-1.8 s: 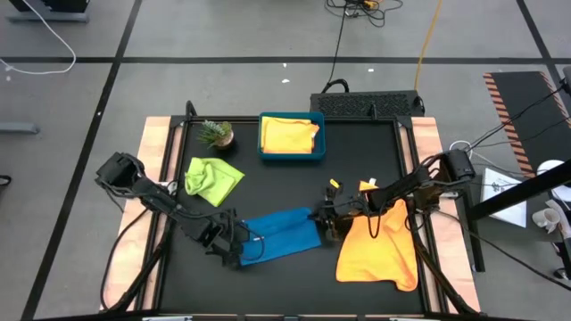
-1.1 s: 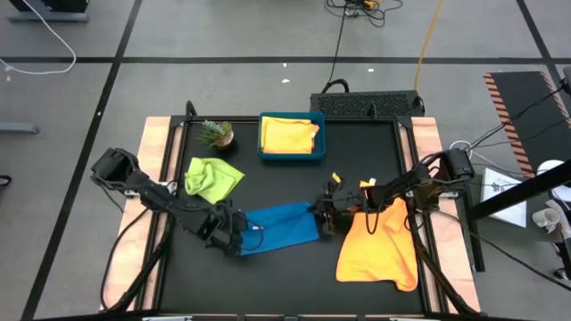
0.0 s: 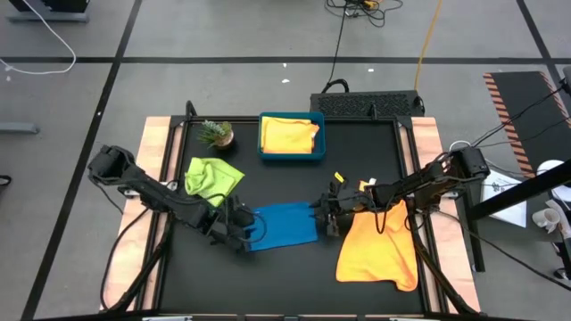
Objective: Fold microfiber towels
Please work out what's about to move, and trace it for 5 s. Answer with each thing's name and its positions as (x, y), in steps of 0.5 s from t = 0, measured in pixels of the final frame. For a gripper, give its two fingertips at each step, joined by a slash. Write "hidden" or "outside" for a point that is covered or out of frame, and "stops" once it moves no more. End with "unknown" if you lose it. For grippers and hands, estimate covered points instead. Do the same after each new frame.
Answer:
blue microfiber towel: (277, 226) (277, 226) (285, 237) (283, 237) (284, 233) (285, 223) stops
left gripper: (252, 232)/(246, 246) (252, 244)/(248, 250) (265, 260)/(262, 264) (261, 252)/(257, 256) (258, 247)/(254, 251) stops
right gripper: (309, 206)/(310, 217) (312, 221)/(316, 231) (313, 229)/(315, 232) (315, 234)/(317, 237) (314, 226)/(316, 230) (314, 195)/(313, 206) (311, 211)/(312, 221) (308, 222)/(311, 232) (306, 230)/(309, 240) (297, 250)/(303, 259) (292, 254)/(298, 263)

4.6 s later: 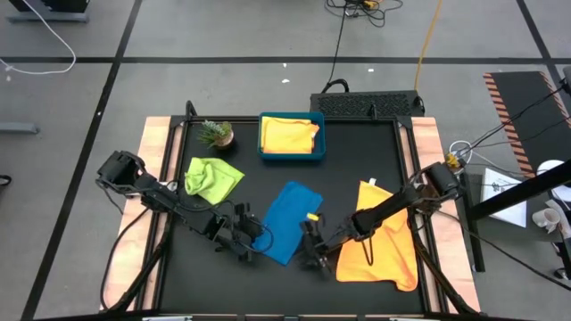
left gripper: (260, 245)/(256, 250) (260, 245)/(256, 250) (260, 245)/(256, 250) (260, 245)/(256, 250) (259, 247)/(256, 251) (262, 250)/(259, 254) (269, 254)/(267, 257) (274, 256)/(271, 259) (275, 256)/(272, 259) (276, 254)/(274, 257) (278, 258)/(276, 262)
right gripper: (294, 254)/(302, 263) (291, 253)/(297, 263) (288, 253)/(293, 264) (285, 253)/(290, 264) (282, 259)/(287, 265) (288, 257)/(290, 260) (296, 245)/(299, 249) (302, 238)/(303, 242) (302, 238)/(303, 242) (304, 241)/(306, 245) (309, 251)/(311, 255)

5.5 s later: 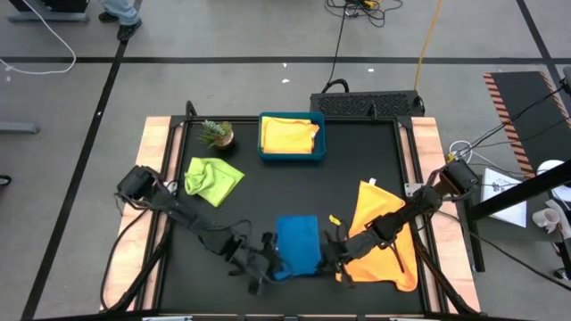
blue microfiber towel: (297, 245) (297, 238) (297, 231) (296, 226) (294, 223) (294, 223) (294, 223) (294, 223) (294, 222) (294, 222) (294, 203)
left gripper: (280, 274)/(277, 277) (286, 240)/(284, 244) (287, 220)/(285, 224) (286, 210)/(284, 216) (287, 212)/(283, 221) (287, 230)/(281, 241) (286, 243)/(276, 253) (284, 242)/(275, 250) (281, 241)/(276, 246) (279, 239)/(277, 243) (277, 212)/(275, 215)
right gripper: (316, 270)/(318, 274) (313, 245)/(314, 248) (313, 224)/(314, 228) (311, 212)/(312, 217) (310, 212)/(313, 220) (313, 227)/(316, 236) (314, 235)/(318, 249) (313, 234)/(316, 248) (311, 233)/(314, 244) (310, 233)/(312, 241) (312, 207)/(314, 214)

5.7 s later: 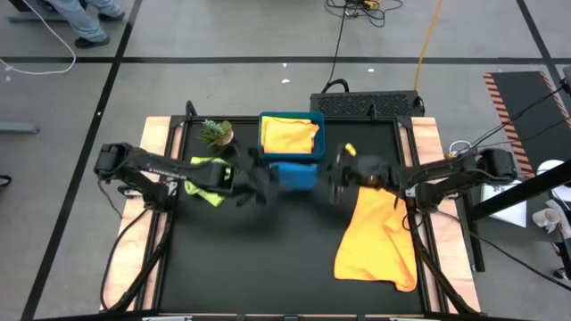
blue microfiber towel: (294, 176) (295, 143) (292, 140) (292, 142) (293, 143) (290, 137) stops
left gripper: (275, 174)/(274, 177) (281, 138)/(281, 142) (277, 136)/(277, 139) (275, 137)/(275, 141) (274, 138)/(274, 143) (272, 131)/(273, 139) (270, 128)/(271, 141) (268, 131)/(268, 141) (256, 150)/(254, 161) (239, 167)/(233, 181) (233, 167)/(226, 181)
right gripper: (316, 172)/(317, 176) (318, 137)/(319, 141) (309, 135)/(310, 138) (308, 135)/(309, 138) (310, 134)/(310, 137) (307, 127)/(308, 133) (310, 123)/(312, 136) (314, 124)/(316, 138) (314, 155)/(314, 167) (312, 181)/(313, 192) (312, 183)/(313, 194)

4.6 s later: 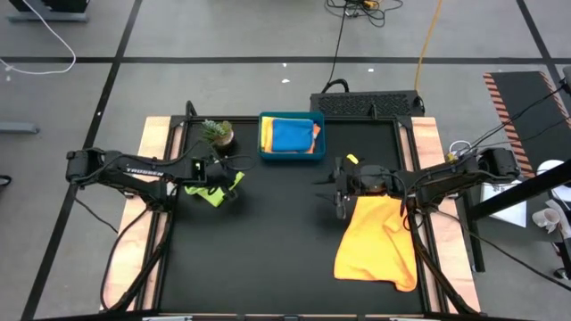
left gripper: (236, 169)/(229, 183) (232, 167)/(226, 181) (231, 167)/(224, 180) (231, 167)/(222, 180) (229, 167)/(221, 177) (226, 166)/(222, 172) stops

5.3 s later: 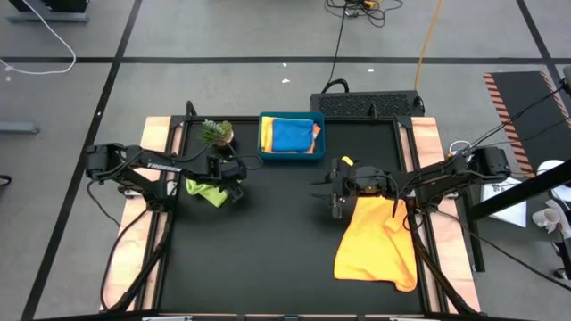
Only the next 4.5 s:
lime green microfiber towel: (213, 183) (214, 182) (223, 183) (243, 188) (260, 195) (277, 202) (279, 194) (286, 189) (292, 178) (287, 177)
left gripper: (228, 169)/(226, 172) (230, 168)/(227, 172) (244, 168)/(241, 172) (264, 172)/(262, 176) (272, 177)/(271, 181) (280, 182)/(279, 185) (275, 177)/(274, 180) (267, 166)/(267, 170) (258, 157)/(259, 160) (253, 160)/(254, 164)
right gripper: (310, 184)/(310, 195) (309, 184)/(310, 195) (309, 184)/(310, 196) (309, 189)/(312, 199) (310, 194)/(314, 202) (311, 199)/(316, 205) (315, 199)/(317, 202) (326, 190)/(327, 193) (337, 178)/(338, 181) (337, 176)/(338, 178)

